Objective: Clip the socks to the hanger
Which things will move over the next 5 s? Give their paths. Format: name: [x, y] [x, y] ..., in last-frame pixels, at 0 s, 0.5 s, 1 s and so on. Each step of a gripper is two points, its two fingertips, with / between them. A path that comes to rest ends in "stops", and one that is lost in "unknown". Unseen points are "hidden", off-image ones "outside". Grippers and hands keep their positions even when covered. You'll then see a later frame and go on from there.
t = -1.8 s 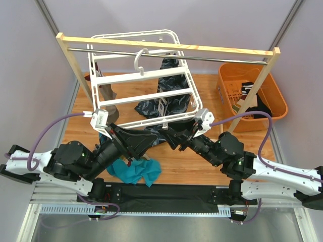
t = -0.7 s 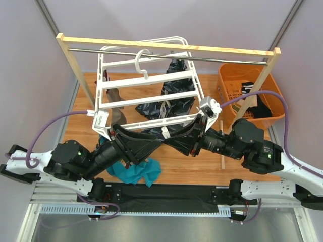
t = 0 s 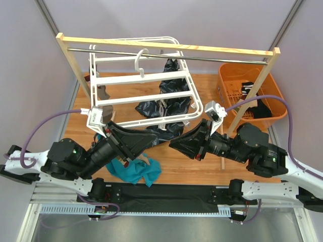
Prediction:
white plastic clip hanger: [142, 84] [141, 81] [140, 80] [142, 81] [143, 83] [144, 85] [145, 84] [146, 83] [148, 83] stops
robot's left gripper: [152, 132]/[156, 136] [149, 132]/[154, 135] [148, 132]/[153, 135] [148, 132]/[153, 135] [155, 132]/[161, 135] [161, 132]/[170, 137] [162, 129]/[171, 132] [162, 129]/[171, 131] [164, 128]/[173, 130] [166, 129]/[172, 130] [166, 127]/[172, 128]
robot's right gripper: [168, 142]/[169, 140] [158, 136]/[163, 129] [157, 130]/[163, 123] [159, 126]/[161, 124] [164, 127]/[165, 125] [164, 138]/[165, 136] [165, 138]/[166, 136] [163, 140]/[164, 138] [164, 140]/[166, 138] [165, 141]/[166, 139] [163, 146]/[167, 138]

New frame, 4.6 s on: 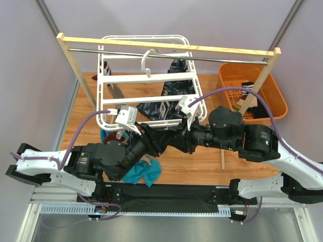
robot's left gripper: [166, 128]/[172, 129] [166, 128]/[170, 128] [162, 127]/[166, 127] [158, 128]/[161, 128] [156, 128]/[159, 128] [152, 129]/[155, 129] [147, 129]/[149, 130] [152, 131]/[155, 131] [154, 130]/[157, 130] stops
robot's right gripper: [165, 141]/[166, 138] [162, 147]/[168, 138] [176, 144]/[185, 130] [192, 130]/[198, 127] [222, 149]/[225, 150] [242, 133]/[246, 137] [272, 125]/[274, 132] [259, 69]/[269, 80] [250, 78]/[259, 85] [251, 84]/[257, 87] [252, 83]/[252, 83]

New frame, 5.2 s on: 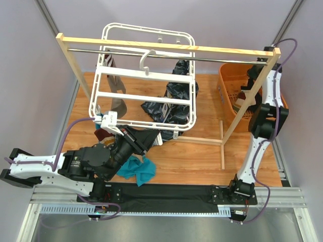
black sock with white stripes: [252, 86] [252, 77] [234, 108] [217, 134] [201, 154] [184, 169] [176, 165] [171, 158] [166, 164] [170, 157] [159, 156]
robot's left gripper: [155, 130]/[158, 130] [152, 130]/[155, 129] [151, 130]/[154, 130] [150, 130]/[153, 130] [154, 130]/[156, 129] [154, 130]/[157, 129] [155, 130]/[157, 129] [155, 130]/[157, 130] [156, 130]/[158, 129] [153, 131]/[158, 130] [148, 134]/[160, 132]
robot's right gripper: [255, 73]/[255, 73] [282, 57]/[282, 57] [281, 97]/[281, 97] [222, 127]/[222, 127] [201, 158]/[201, 158] [185, 161]/[185, 161] [172, 153]/[172, 153] [170, 151]/[170, 151] [165, 151]/[165, 151] [165, 145]/[165, 145] [159, 147]/[165, 143]

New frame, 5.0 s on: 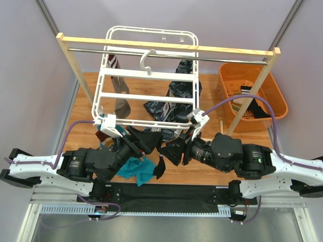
white plastic clip hanger: [148, 79] [149, 81] [147, 81] [147, 81] [146, 83] [142, 82] [140, 82] stops
black sock with white stripes: [159, 157] [157, 138] [157, 156] [158, 144] [151, 152] [153, 145] [121, 149] [137, 147] [131, 151] [127, 149] [130, 150]
robot's left gripper: [148, 134]/[160, 132] [134, 132]/[145, 128] [124, 135]/[133, 130] [117, 135]/[125, 131] [117, 135]/[126, 131] [118, 138]/[123, 138] [127, 145]/[125, 151] [143, 136]/[149, 143] [140, 134]/[146, 141] [138, 133]/[143, 140] [142, 134]/[147, 141]
robot's right gripper: [159, 147]/[165, 143] [185, 142]/[191, 137] [179, 134]/[187, 129] [169, 143]/[178, 132] [168, 138]/[176, 128] [158, 137]/[161, 133] [147, 142]/[148, 139] [147, 143]/[150, 138] [141, 145]/[146, 135] [138, 137]/[141, 131] [136, 137]/[139, 132]

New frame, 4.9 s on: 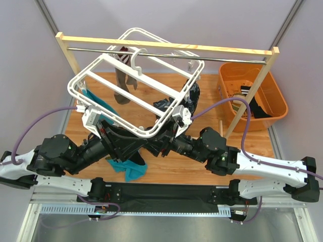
black sock with white stripes: [130, 150] [130, 150] [129, 151] [135, 152] [143, 154] [141, 152] [140, 154] [142, 155] [141, 152] [140, 154] [135, 151]
robot's left gripper: [141, 134]/[147, 140] [141, 133]/[147, 140] [134, 134]/[137, 139] [146, 135]/[152, 142] [146, 133]/[151, 139] [152, 134]/[156, 139] [152, 135]/[154, 138] [153, 134]/[156, 136] [150, 133]/[153, 134] [148, 134]/[151, 135] [139, 134]/[142, 135]
robot's right gripper: [136, 137]/[140, 131] [139, 139]/[140, 137] [140, 142]/[141, 140] [146, 145]/[146, 144] [147, 146]/[147, 145] [146, 147]/[147, 146] [146, 147]/[146, 146] [146, 151]/[152, 142] [171, 147]/[181, 139] [216, 130]/[225, 133] [254, 137]/[261, 145]

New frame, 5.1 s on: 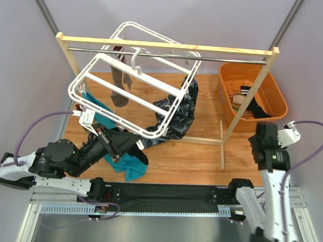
black sock with white stripes: [134, 150] [133, 150] [135, 149] [137, 150] [135, 148] [138, 151] [133, 147] [137, 150] [129, 144] [131, 147] [133, 150]
black sock with white stripes: [255, 104] [255, 104] [255, 104] [255, 104] [254, 102] [253, 93] [251, 82] [259, 103] [236, 142] [209, 156] [183, 168]
robot's left gripper: [137, 134]/[140, 135] [143, 135]/[146, 137] [147, 136]/[150, 137] [145, 135]/[149, 137] [145, 135]/[149, 137] [145, 135]/[149, 136] [144, 135]/[148, 136] [143, 135]/[147, 136] [140, 133]/[144, 134] [142, 134]/[145, 134] [143, 135]/[146, 135]
robot's right gripper: [259, 138]/[265, 147] [264, 84]/[274, 97] [249, 79]/[261, 89] [245, 83]/[257, 90] [251, 86]/[253, 87] [254, 74]/[254, 74] [258, 63]/[258, 63] [280, 78]/[280, 78] [241, 117]/[241, 117] [197, 154]/[197, 154] [171, 167]/[171, 167]

